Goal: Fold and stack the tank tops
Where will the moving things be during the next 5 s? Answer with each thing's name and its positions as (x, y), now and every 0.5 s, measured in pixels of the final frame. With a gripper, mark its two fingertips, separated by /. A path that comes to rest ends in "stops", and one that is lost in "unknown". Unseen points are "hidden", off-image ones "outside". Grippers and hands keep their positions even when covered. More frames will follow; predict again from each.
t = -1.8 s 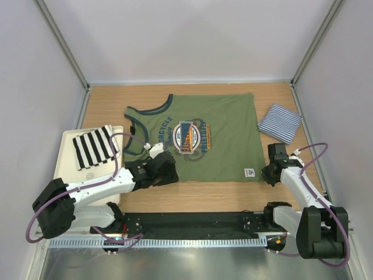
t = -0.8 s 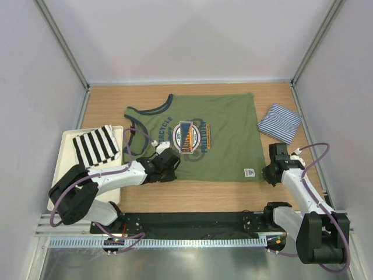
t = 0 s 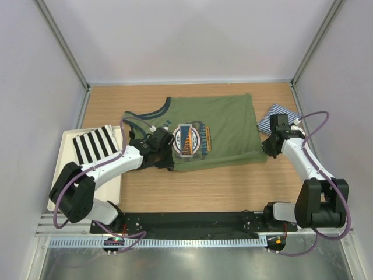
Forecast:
green tank top with navy trim: (196, 132) (195, 130) (195, 128) (195, 127) (194, 126) (194, 124) (194, 124) (194, 124) (194, 124) (200, 127) (202, 128)
robot's left gripper: (172, 166)/(173, 166) (171, 152)/(171, 152) (171, 143)/(172, 143) (170, 138)/(171, 138) (169, 133)/(169, 133) (164, 130)/(171, 128) (153, 127)/(167, 122) (148, 144)/(163, 139) (147, 148)/(162, 142) (142, 156)/(155, 147) (140, 163)/(146, 161)
robot's right gripper: (266, 152)/(266, 152) (263, 140)/(264, 140) (262, 133)/(262, 133) (261, 130)/(261, 130) (259, 125)/(259, 126) (256, 116)/(262, 124) (262, 117)/(270, 128) (258, 141)/(265, 149) (256, 142)/(261, 148) (267, 147)/(267, 147) (270, 149)/(270, 149)

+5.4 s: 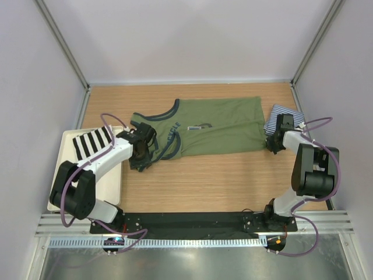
green tank top with navy trim: (202, 128) (202, 128) (202, 128) (200, 128) (200, 129) (201, 131) (203, 133) (204, 135) (205, 137) stops
robot's left gripper: (138, 169)/(146, 167) (136, 174)/(143, 173) (137, 167)/(137, 167) (130, 159)/(130, 159) (124, 153)/(124, 153) (122, 155)/(122, 155) (123, 164)/(130, 158) (138, 152)/(154, 144) (157, 129)/(175, 122) (172, 108)/(187, 102) (179, 109)/(187, 105)
robot's right gripper: (268, 148)/(268, 148) (267, 147)/(267, 147) (267, 147)/(267, 147) (268, 150)/(268, 150) (269, 151)/(269, 151) (273, 152)/(273, 152) (274, 157)/(274, 157) (275, 161)/(275, 161) (275, 152)/(284, 166) (266, 113)/(272, 120) (260, 107)/(265, 112)

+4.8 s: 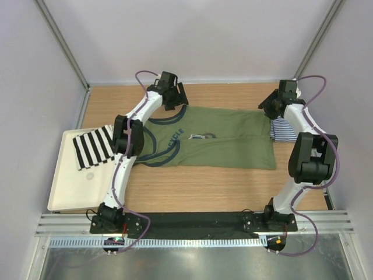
green tank top with navy trim: (205, 138) (205, 138) (203, 137) (202, 136) (202, 136) (202, 136) (202, 135) (200, 141) (199, 144) (199, 146) (199, 149)
robot's left gripper: (176, 108)/(188, 103) (186, 108)/(186, 107) (177, 109)/(177, 109) (174, 108)/(182, 103) (177, 106)/(183, 103) (181, 107)/(181, 106) (179, 105)/(179, 104) (179, 116)/(179, 116) (174, 129)/(174, 129) (174, 144)/(174, 144) (175, 158)/(176, 157)
robot's right gripper: (260, 108)/(265, 114) (260, 107)/(265, 112) (258, 105)/(266, 111) (258, 104)/(264, 109) (259, 106)/(261, 107) (258, 107)/(258, 107) (265, 101)/(265, 101) (267, 116)/(267, 116) (269, 125)/(269, 125) (272, 143)/(272, 143) (270, 153)/(271, 155)

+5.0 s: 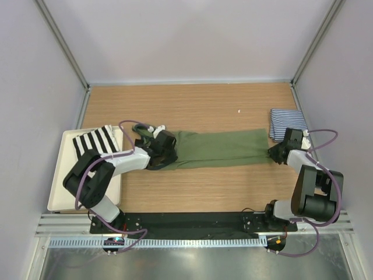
green tank top with navy trim: (199, 149) (201, 149) (202, 149) (203, 146) (207, 135) (210, 140) (210, 140) (210, 140) (206, 135) (202, 131) (201, 131)
robot's left gripper: (175, 158)/(176, 158) (157, 158)/(172, 153) (151, 170)/(165, 165) (157, 158)/(168, 152) (165, 117)/(174, 112) (176, 107)/(188, 101) (171, 113)/(183, 107) (181, 128)/(190, 122) (187, 110)/(191, 106) (177, 114)/(187, 105) (178, 160)/(191, 156)
robot's right gripper: (270, 153)/(271, 155) (278, 140)/(284, 150) (258, 142)/(264, 148) (253, 150)/(258, 153) (232, 169)/(238, 172) (202, 173)/(220, 174) (220, 132)/(229, 136) (219, 124)/(228, 129) (214, 122)/(220, 126) (205, 127)/(213, 133) (219, 161)/(227, 165)

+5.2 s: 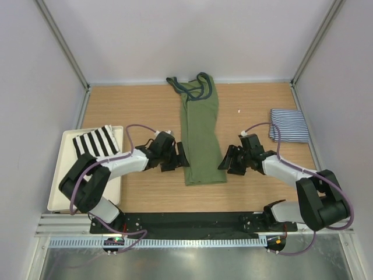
green tank top with navy trim: (200, 131) (201, 132) (202, 135) (199, 137) (196, 137) (196, 131) (196, 126) (196, 122) (195, 120) stops
robot's left gripper: (175, 169)/(188, 165) (184, 182)/(190, 179) (187, 187)/(189, 186) (182, 194)/(182, 194) (176, 193)/(176, 193) (180, 183)/(180, 183) (181, 154)/(181, 154) (176, 135)/(176, 134) (177, 126)/(178, 126) (177, 120)/(177, 120) (179, 113)/(181, 111)
robot's right gripper: (219, 168)/(227, 172) (222, 183)/(224, 184) (223, 186)/(224, 186) (222, 187)/(222, 188) (220, 179)/(221, 180) (223, 167)/(223, 167) (215, 138)/(216, 138) (212, 123)/(212, 123) (211, 115)/(211, 115) (211, 110)/(211, 110) (208, 106)/(215, 108)

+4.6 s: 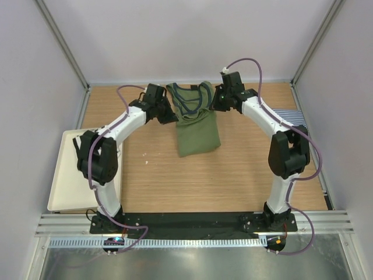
green tank top with navy trim: (195, 119) (195, 119) (195, 118) (195, 118) (194, 118) (194, 123) (191, 130) (190, 132) (191, 134) (195, 139) (196, 141)
robot's left gripper: (177, 119)/(178, 119) (175, 114)/(184, 108) (172, 133)/(183, 128) (177, 151)/(186, 148) (181, 151)/(186, 149) (181, 155)/(181, 155) (175, 166)/(175, 166) (174, 166)/(175, 166) (172, 167)/(173, 166) (169, 176)/(174, 175) (172, 180)/(179, 179)
robot's right gripper: (211, 108)/(211, 108) (210, 105)/(220, 109) (214, 122)/(223, 126) (214, 143)/(222, 146) (212, 144)/(216, 146) (219, 151)/(221, 152) (214, 165)/(220, 166) (209, 164)/(213, 164) (211, 168)/(211, 168) (216, 177)/(216, 177) (215, 180)/(217, 180)

